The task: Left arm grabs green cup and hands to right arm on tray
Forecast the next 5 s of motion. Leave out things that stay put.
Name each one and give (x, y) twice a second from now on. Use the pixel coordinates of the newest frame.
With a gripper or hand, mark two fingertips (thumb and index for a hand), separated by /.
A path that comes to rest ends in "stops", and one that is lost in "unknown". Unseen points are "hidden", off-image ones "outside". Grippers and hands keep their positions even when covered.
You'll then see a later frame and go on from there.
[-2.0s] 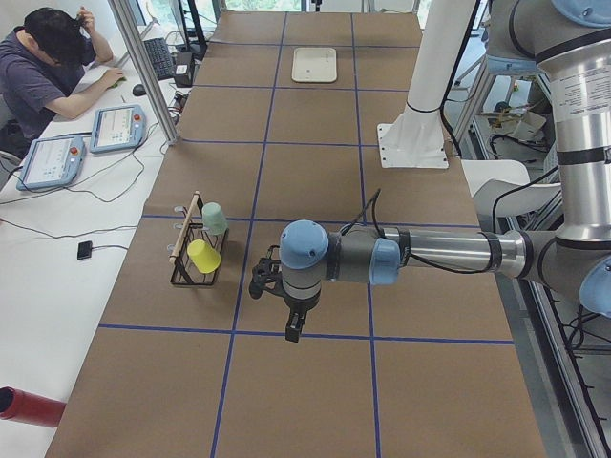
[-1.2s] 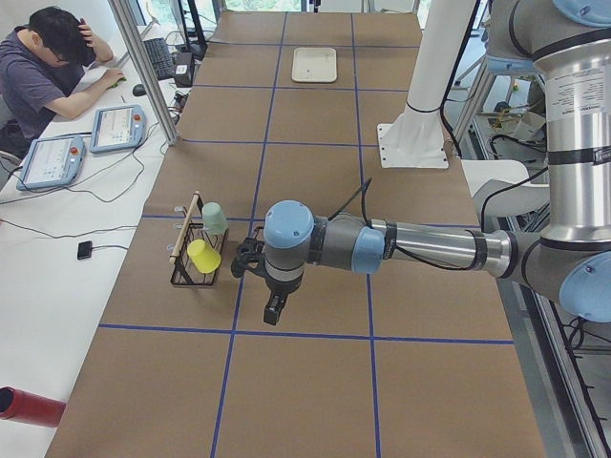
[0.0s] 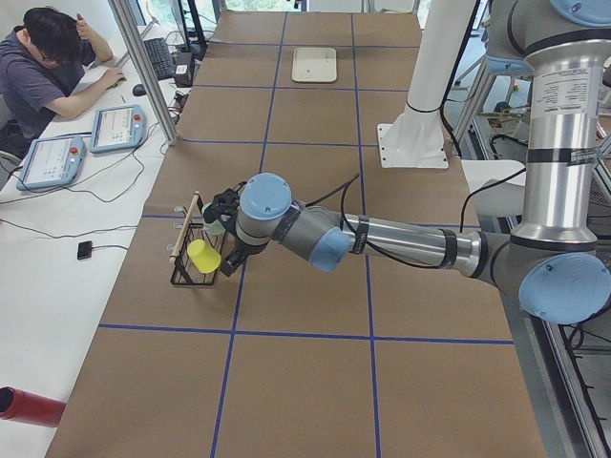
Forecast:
pale green cup: (215, 219) (215, 219) (215, 219) (215, 219) (215, 219) (215, 219) (215, 218) (214, 214) (214, 211) (210, 200) (208, 186)
hand on the left: (76, 29)/(77, 16) (79, 34)/(78, 27) (81, 39)/(78, 38) (84, 45)/(78, 48) (83, 36)/(79, 35) (82, 27)/(80, 21) (81, 20)/(81, 10) (81, 15)/(80, 6) (80, 10)/(78, 3) (82, 18)/(80, 11) (80, 28)/(76, 19)
robot's left gripper: (232, 267)/(255, 242) (224, 225)/(242, 199) (220, 214)/(233, 191) (211, 217)/(222, 196) (208, 217)/(219, 197) (211, 220)/(222, 201) (212, 221)/(222, 202) (213, 220)/(221, 206) (210, 215)/(218, 201) (206, 204)/(215, 190) (207, 190)/(215, 175)

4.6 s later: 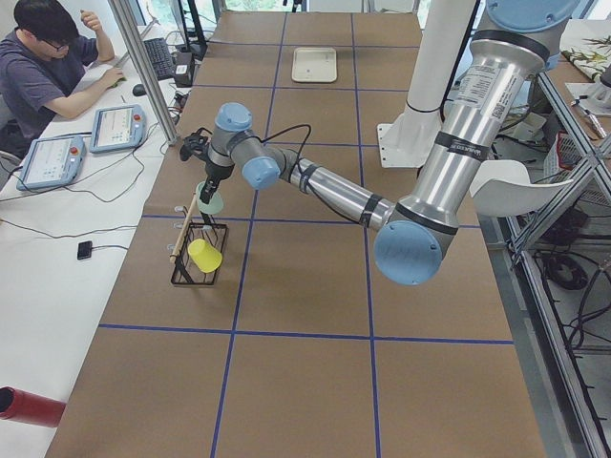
pale green cup: (210, 198) (207, 184) (216, 163) (232, 139) (243, 121) hidden hidden hidden hidden hidden hidden
hand on the left: (82, 19)/(80, 12) (80, 29)/(76, 20) (80, 34)/(74, 26) (80, 36)/(74, 30) (81, 39)/(76, 35) (83, 42)/(79, 43) (85, 42)/(82, 47) (84, 37)/(79, 35) (84, 36)/(77, 31) (83, 38)/(76, 32) (82, 41)/(75, 35)
robot's left gripper: (206, 203)/(215, 189) (207, 189)/(214, 174) (216, 177)/(221, 161) (231, 155)/(233, 137) (255, 118)/(256, 99) (275, 79)/(277, 58) (303, 70)/(306, 50) (312, 68)/(315, 48) (311, 65)/(314, 45) stops
robot's right gripper: (292, 9)/(283, 3) (289, 9)/(282, 2) (283, 14)/(278, 9) (273, 12)/(271, 14) (270, 19)/(268, 28) (290, 19)/(283, 36) outside/(296, 23) outside/(302, 25) (315, 16)/(308, 42) (323, 25)/(316, 51) (326, 19)/(318, 46)

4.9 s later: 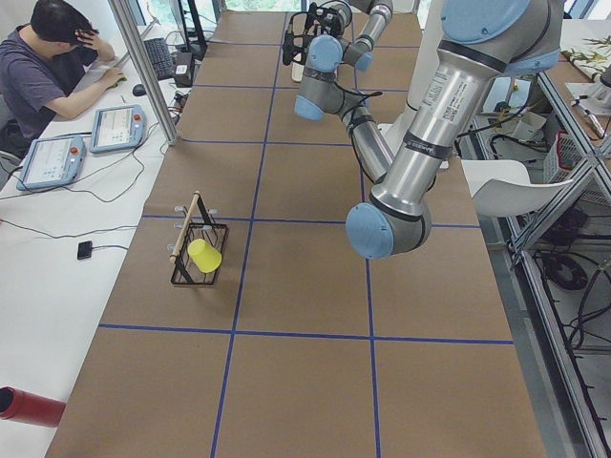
pale green cup: hidden hidden hidden hidden hidden hidden hidden (285, 43) (271, 41) (261, 38) (269, 34)
hand on the left: (82, 40)/(74, 33) (82, 42)/(77, 41) (82, 44)/(79, 48) outside outside outside (82, 28)/(81, 18) (81, 25)/(79, 16) (79, 21)/(75, 14) (80, 24)/(76, 18) (90, 48)/(90, 44)
robot's left gripper: (312, 62)/(314, 41) (312, 62)/(315, 41) (314, 60)/(317, 40) (316, 60)/(319, 40) (317, 59)/(319, 38) (313, 64)/(317, 34) (303, 64)/(307, 34) (298, 71)/(302, 41) (285, 93)/(288, 65) (275, 140)/(280, 117) (268, 191)/(277, 170)
robot's right gripper: (325, 21)/(318, 48) (325, 17)/(317, 44) (322, 16)/(315, 42) (318, 17)/(312, 39) (314, 27)/(312, 34) (313, 30)/(313, 31) (300, 35)/(300, 37) (277, 49)/(277, 49) (260, 45)/(260, 45) (257, 33)/(257, 33) (267, 29)/(267, 28)

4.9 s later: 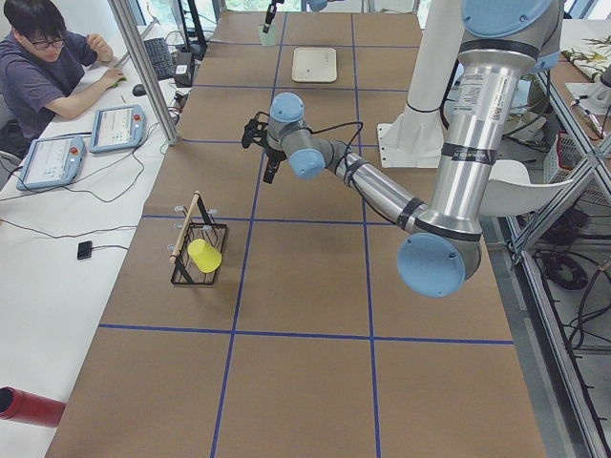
pale green cup: (267, 35) (277, 29) (284, 25) (287, 28) (298, 38) (307, 47) (311, 54) stops
hand on the left: (89, 43)/(88, 37) (96, 67)/(100, 69) (100, 84)/(107, 92) stops
robot's left gripper: (269, 181)/(278, 159) (264, 233)/(275, 211) (261, 289)/(272, 262) (266, 350)/(284, 322) (285, 364)/(301, 330) (286, 363)/(302, 329) (283, 360)/(299, 326) (282, 356)/(298, 322) (286, 358)/(301, 323) (290, 356)/(302, 321) (286, 353)/(296, 317)
robot's right gripper: (264, 30)/(264, 30) (276, 19)/(276, 19) (282, 19)/(282, 18) (284, 23)/(284, 23) (290, 35)/(290, 34) (306, 43)/(306, 43) (311, 51)/(311, 49) (311, 54)/(310, 46) (306, 38)/(303, 29) (301, 17)/(296, 8) (308, 5)/outside

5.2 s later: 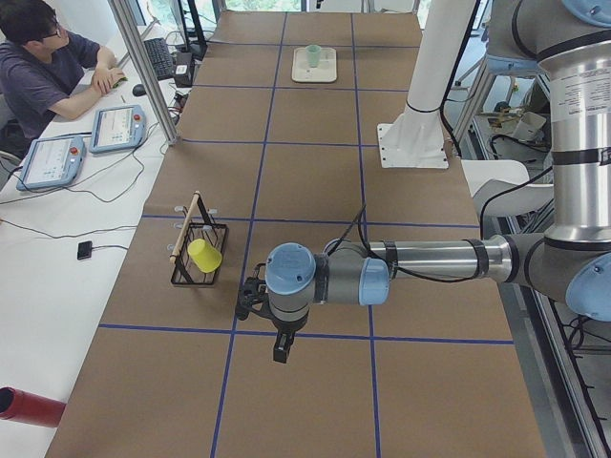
hand on the left: (96, 83)/(103, 94) (96, 83)/(103, 94) (96, 83)/(103, 94) (96, 83)/(103, 94) (96, 83)/(103, 94) (96, 83)/(103, 94) (96, 83)/(103, 94) (96, 83)/(103, 93) (95, 82)/(102, 93) (84, 80)/(85, 91) (77, 79)/(74, 88)
robot's left gripper: (284, 353)/(295, 317) (284, 346)/(295, 311) (287, 344)/(297, 310) (287, 342)/(297, 308) stops

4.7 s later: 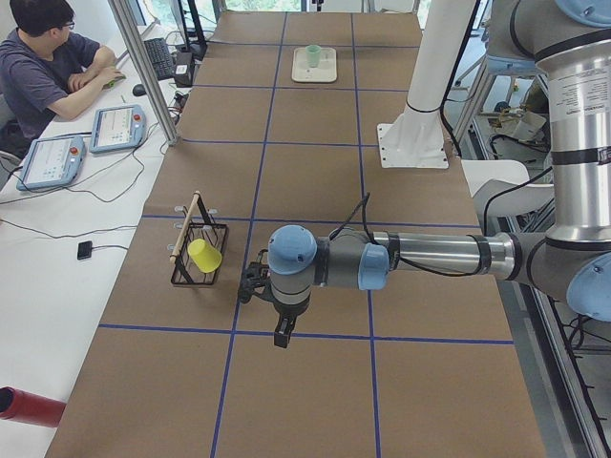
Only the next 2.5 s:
hand on the left: (76, 78)/(72, 90) (78, 79)/(76, 87) (80, 80)/(78, 87) (78, 73)/(75, 76) (74, 62)/(70, 58) (70, 50)/(65, 40)
hand on the right: (116, 70)/(125, 76) (107, 60)/(115, 63) stops

